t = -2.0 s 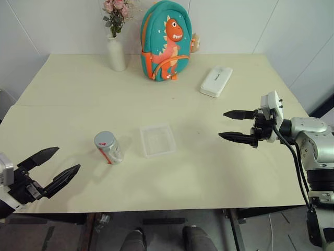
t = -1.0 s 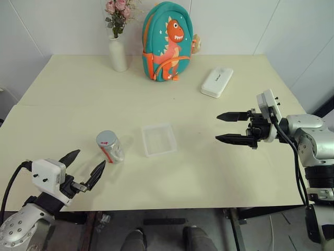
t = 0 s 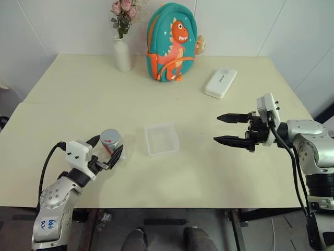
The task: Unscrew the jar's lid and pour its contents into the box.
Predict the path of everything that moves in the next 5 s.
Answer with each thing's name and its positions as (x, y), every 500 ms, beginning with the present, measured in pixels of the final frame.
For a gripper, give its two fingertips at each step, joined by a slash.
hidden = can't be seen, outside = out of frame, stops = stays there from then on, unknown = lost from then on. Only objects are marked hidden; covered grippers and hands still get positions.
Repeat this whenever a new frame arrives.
silver jar with red stripe: (115, 147) (116, 148) (114, 148) (110, 149) (111, 148) (118, 134) (139, 130) (151, 122) (154, 123) stops
round gray lid with red arrow: (110, 137) (111, 138) (109, 138) (105, 139) (106, 137) (113, 121) (136, 116) (149, 107) (153, 109) (154, 107) (156, 107)
left gripper: (101, 135)/(123, 145) (105, 136)/(126, 143) (104, 135)/(124, 141) (102, 138)/(121, 144) (103, 138)/(121, 143) (116, 122)/(130, 134) (140, 118)/(149, 133) (153, 110)/(161, 123) (156, 111)/(163, 126) stops
right gripper: (217, 118)/(213, 139) (217, 118)/(213, 138) (215, 116)/(211, 136) (210, 113)/(205, 133) (210, 113)/(205, 133) (186, 96)/(178, 117) (161, 84)/(146, 104) (162, 87)/(141, 104) (156, 96)/(134, 112) (156, 94)/(135, 108) (153, 95)/(140, 107)

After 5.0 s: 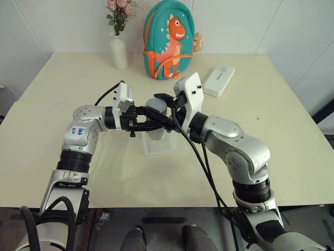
silver jar with red stripe: (156, 123) (157, 126) (156, 127) (158, 128) (156, 129) (155, 130) (153, 130) (148, 130) (153, 129) (157, 131) (155, 133)
round gray lid with red arrow: (156, 107) (156, 110) (155, 111) (157, 112) (155, 114) (153, 114) (152, 115) (146, 115) (152, 113) (156, 115) (154, 117)
left gripper: (158, 110)/(164, 124) (159, 114)/(166, 129) (158, 114)/(165, 130) (159, 116)/(166, 132) (158, 117)/(165, 133) (156, 117)/(163, 133) (155, 118)/(162, 134) (149, 117)/(158, 132) (155, 116)/(164, 131) (158, 119)/(165, 135) (155, 121)/(164, 136)
right gripper: (153, 95)/(140, 107) (149, 98)/(140, 115) (145, 98)/(137, 124) (139, 99)/(132, 127) (140, 99)/(133, 127) (142, 99)/(135, 126) (146, 98)/(139, 124) (161, 100)/(156, 127) (147, 89)/(139, 115) (139, 97)/(133, 124) (139, 99)/(132, 125)

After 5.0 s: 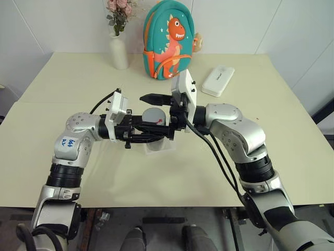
right gripper: (139, 99)/(132, 125) (153, 100)/(146, 126) (163, 97)/(157, 124) (150, 95)/(142, 122) (139, 97)/(131, 123) (144, 96)/(135, 122) (159, 98)/(149, 123) (163, 94)/(153, 119) (151, 92)/(141, 117) (143, 96)/(133, 121) (143, 98)/(133, 122)

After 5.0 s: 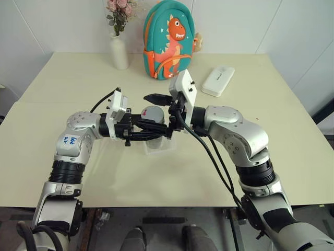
right gripper: (143, 98)/(133, 122) (150, 100)/(140, 124) (153, 102)/(144, 126) (147, 103)/(139, 129) (147, 102)/(138, 127) (148, 100)/(140, 126) (149, 102)/(142, 124) (148, 104)/(144, 123) (147, 103)/(144, 122) (146, 102)/(143, 121) (144, 99)/(142, 118)

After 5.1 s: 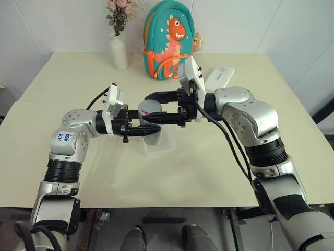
silver jar with red stripe: (151, 127) (156, 138) (149, 129) (131, 110) (120, 106) (128, 105) (145, 109) (160, 107) (155, 99) (135, 90) (111, 111)
round gray lid with red arrow: (150, 109) (155, 84) (179, 72) (206, 103) (215, 137) (214, 138) (214, 138) (212, 138) stops
left gripper: (152, 113)/(161, 129) (159, 128)/(165, 142) (152, 119)/(159, 135) (133, 101)/(143, 115) (121, 97)/(132, 111) (128, 99)/(139, 107) (143, 111)/(156, 105) (164, 115)/(171, 112) (158, 108)/(164, 104) (132, 92)/(145, 85) (106, 105)/(121, 107)
right gripper: (144, 98)/(141, 117) (152, 74)/(148, 93) (177, 60)/(169, 78) (206, 95)/(196, 106) (219, 129)/(207, 137) (223, 128)/(210, 142) (230, 130)/(221, 147) (238, 124)/(231, 145) (231, 123)/(224, 143) (227, 120)/(221, 140) (220, 116)/(217, 138)

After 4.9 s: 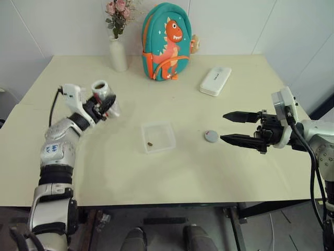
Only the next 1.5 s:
silver jar with red stripe: (106, 99) (113, 115) (116, 119) (117, 122)
left gripper: (100, 93)/(116, 95) (107, 110)/(122, 116) (108, 116)/(123, 126) (109, 122)/(123, 136)
right gripper: (222, 116)/(220, 137) (218, 116)/(215, 137) (215, 115)/(213, 136) (214, 115)/(212, 135)

